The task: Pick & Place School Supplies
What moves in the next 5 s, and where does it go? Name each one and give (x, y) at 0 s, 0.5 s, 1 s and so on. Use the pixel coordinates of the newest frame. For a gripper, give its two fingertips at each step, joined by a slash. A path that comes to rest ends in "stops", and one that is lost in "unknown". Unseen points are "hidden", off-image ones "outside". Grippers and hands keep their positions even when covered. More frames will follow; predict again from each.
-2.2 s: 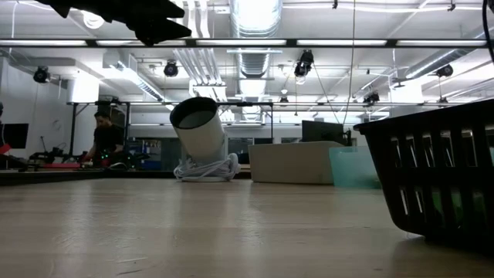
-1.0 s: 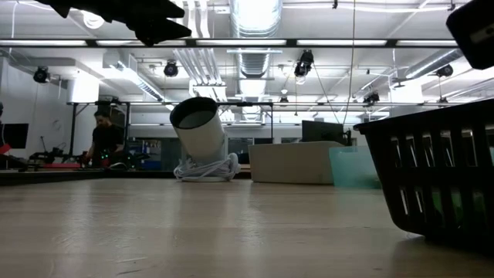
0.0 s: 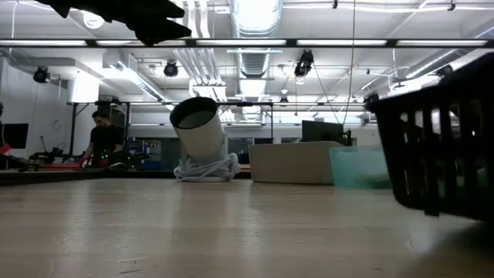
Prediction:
black slotted plastic basket: (449, 141) (455, 140) (457, 148) (458, 163) (458, 171) stops
green school supply item: (461, 184) (466, 179) (468, 186) (469, 199) (469, 207) stops

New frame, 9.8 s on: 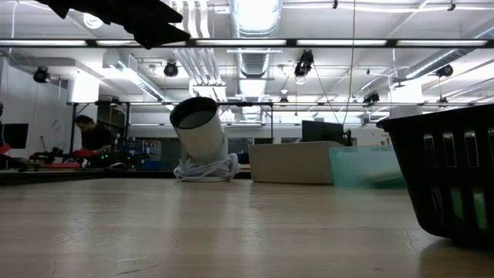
black slotted plastic basket: (458, 171) (467, 168) (475, 165) stops

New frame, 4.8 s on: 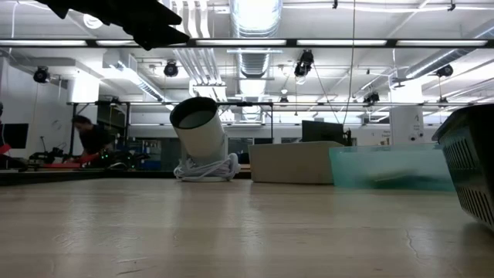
black slotted plastic basket: (479, 164) (479, 164) (479, 164) (479, 164) (479, 164) (479, 164) (479, 164) (479, 164) (460, 167) (421, 173) (421, 173)

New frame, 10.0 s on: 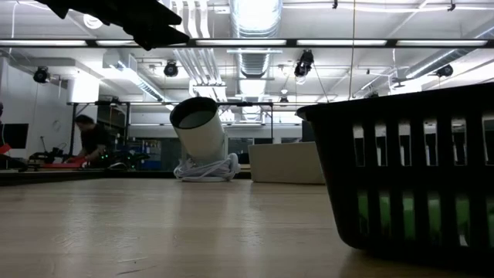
robot's right gripper: outside outside outside outside outside outside outside outside/(368, 3) (395, 14)/(391, 18) (395, 41)/(391, 45) (391, 58)/(388, 62)

